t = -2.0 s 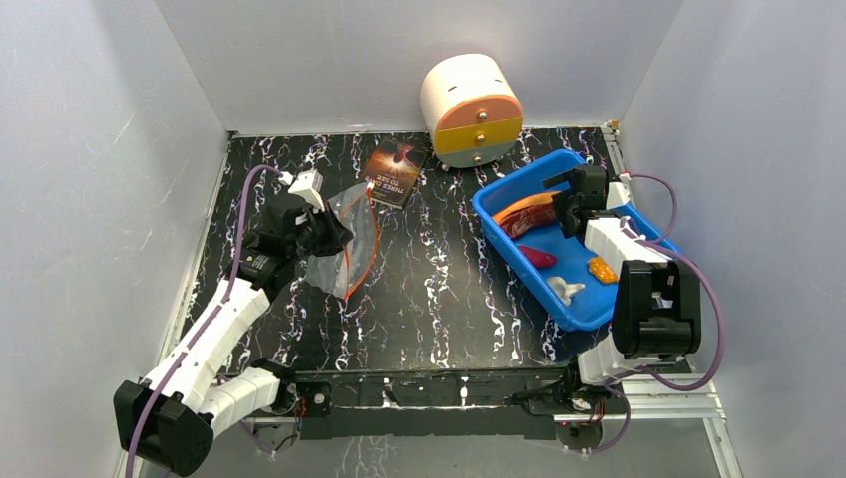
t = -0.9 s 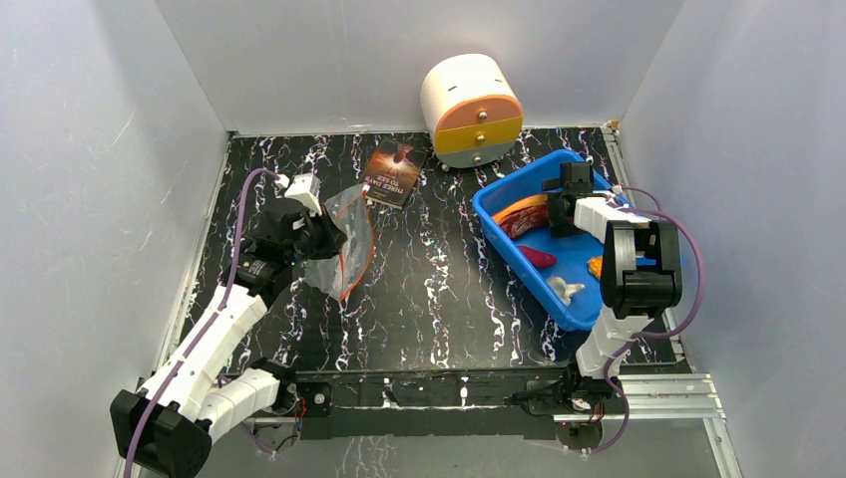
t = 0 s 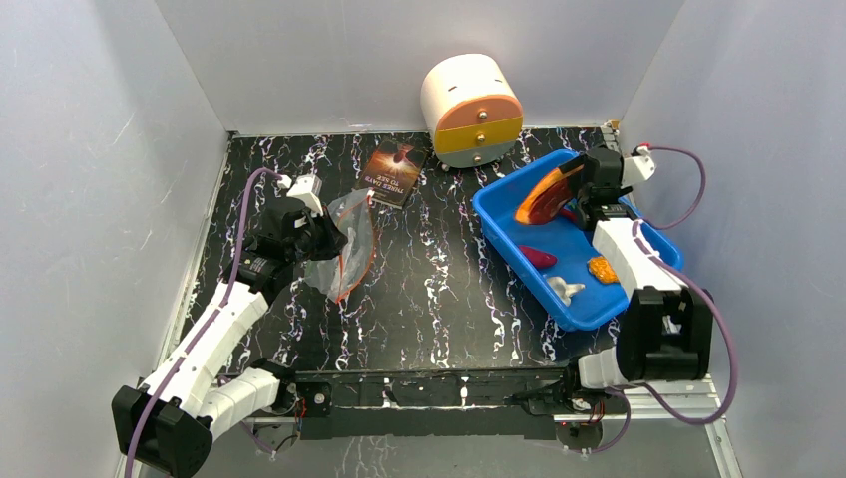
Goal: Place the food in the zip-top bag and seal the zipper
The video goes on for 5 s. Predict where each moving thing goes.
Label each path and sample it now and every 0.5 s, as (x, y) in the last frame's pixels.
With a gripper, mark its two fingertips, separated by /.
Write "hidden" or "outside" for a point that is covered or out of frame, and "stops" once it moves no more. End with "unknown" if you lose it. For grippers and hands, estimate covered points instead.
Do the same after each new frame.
clear zip-top bag with orange zipper: (342, 247) (342, 246) (356, 248) (371, 254) (381, 258) (379, 263) (368, 268) (375, 263) stops
orange and dark red food slice: (550, 191) (555, 160) (497, 164) (422, 183) (388, 201) (388, 225) (391, 257) stops
robot's left gripper: (346, 237)/(346, 237) (349, 234)/(349, 234) (357, 234)/(357, 234) (367, 236)/(367, 236) (375, 236)/(375, 236) (380, 235)/(380, 235) (382, 229)/(382, 229) (380, 225)/(380, 225) stops
robot's right gripper: (571, 164)/(585, 184) (557, 139)/(579, 149) (466, 145)/(483, 134) (417, 181)/(425, 154) (384, 205)/(386, 176) (380, 225)/(384, 197) (377, 233)/(388, 201) (385, 217)/(401, 208) (414, 225)/(436, 227) (414, 238)/(434, 237) (409, 234)/(418, 233)

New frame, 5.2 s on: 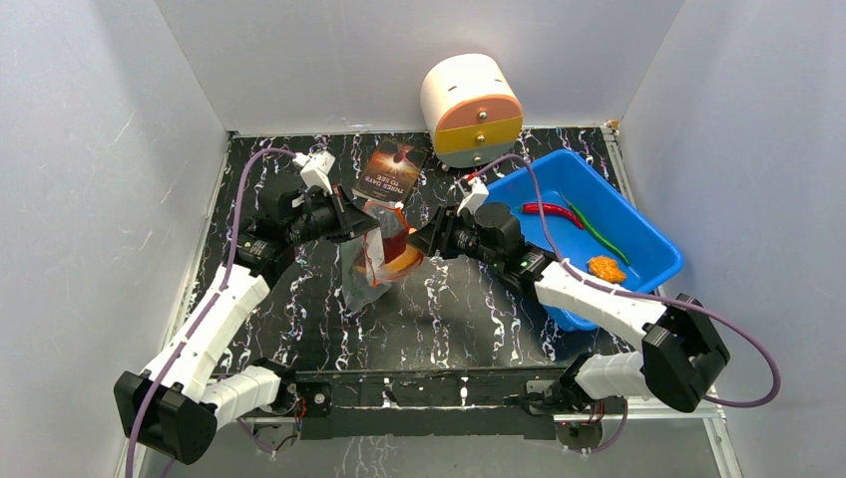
clear zip-top bag with orange zipper: (374, 256) (375, 257) (375, 257) (376, 259) (377, 260) (379, 256) (383, 252) (383, 252) (383, 253) (392, 244) (404, 229)
orange and dark red food slice: (393, 254) (391, 247) (389, 240) (389, 243) (389, 247) (391, 244) (395, 239) (395, 239) (395, 240) (397, 233) (400, 221)
robot's right gripper: (407, 240)/(418, 239) (416, 249)/(416, 249) (399, 224)/(399, 224) (389, 232)/(389, 232) (382, 220)/(396, 220) (404, 218)/(423, 215) (418, 238)/(428, 237) (417, 232)/(430, 231) (419, 226)/(428, 225) (417, 229)/(417, 229) (415, 196)/(415, 196)

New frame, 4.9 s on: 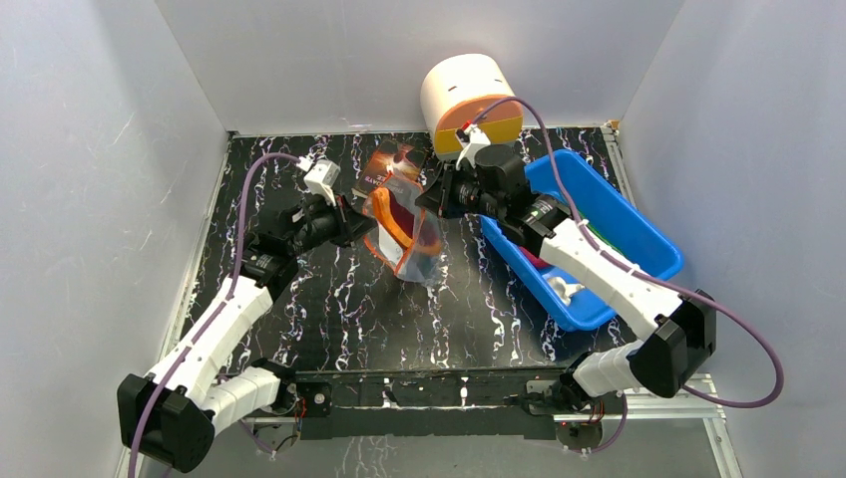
clear zip-top bag with orange zipper: (404, 230) (385, 243) (394, 240) (398, 239) (391, 246) (386, 252) (384, 258) stops
orange and dark red food slice: (400, 222) (382, 234) (392, 232) (394, 232) (385, 238) (380, 245) (379, 251) stops
robot's right gripper: (416, 202)/(416, 202) (414, 211)/(414, 211) (411, 208)/(411, 208) (404, 223)/(419, 221) (435, 176)/(460, 173) (505, 154)/(530, 145) (533, 181)/(551, 171) (552, 198)/(567, 185) (550, 219)/(563, 206) (546, 221)/(559, 207) (547, 222)/(555, 213)

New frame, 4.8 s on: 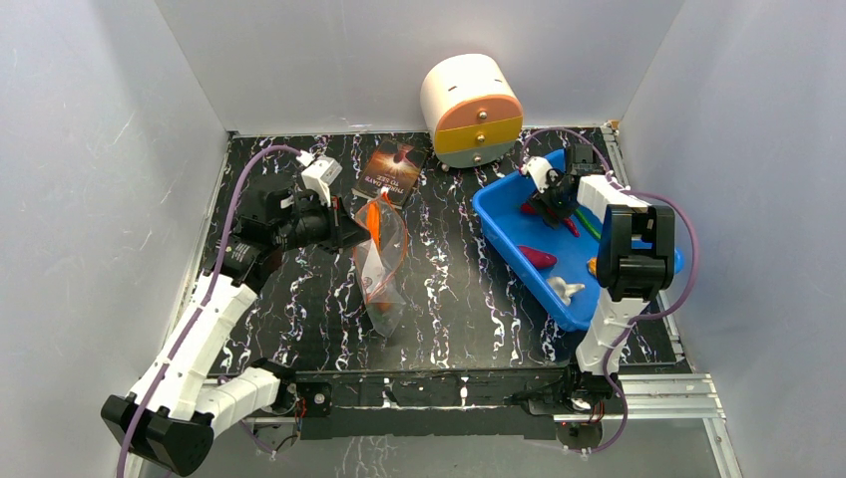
clear zip-top bag with orange zipper: (382, 264) (381, 263) (374, 258) (371, 253) (369, 246) (367, 238) (372, 247) stops
orange and dark red food slice: (377, 257) (375, 257) (369, 253) (365, 248) (363, 242) (362, 233) (368, 240) (371, 241) (376, 239) stops
red chili pepper: (551, 214) (550, 218) (557, 206) (560, 182) (541, 150) (477, 150) (411, 206) (389, 235) (392, 245) (390, 252) (382, 246)
robot's left gripper: (370, 233)/(370, 233) (368, 233)/(368, 233) (362, 230)/(362, 230) (358, 226)/(358, 226) (356, 219)/(356, 219) (357, 206)/(357, 206) (362, 214)/(362, 214) (366, 219)/(366, 219) (373, 202)/(373, 202) (382, 232)/(382, 232) (384, 237)/(384, 237)
robot's right gripper: (546, 221)/(558, 207) (549, 223)/(554, 218) (556, 215)/(559, 212) (571, 182)/(575, 179) (534, 151)/(538, 149) (464, 157)/(467, 157) (391, 232)/(394, 233) (389, 247)/(392, 247) (390, 262)/(394, 263) (386, 261)/(390, 262) (378, 253)/(382, 254)

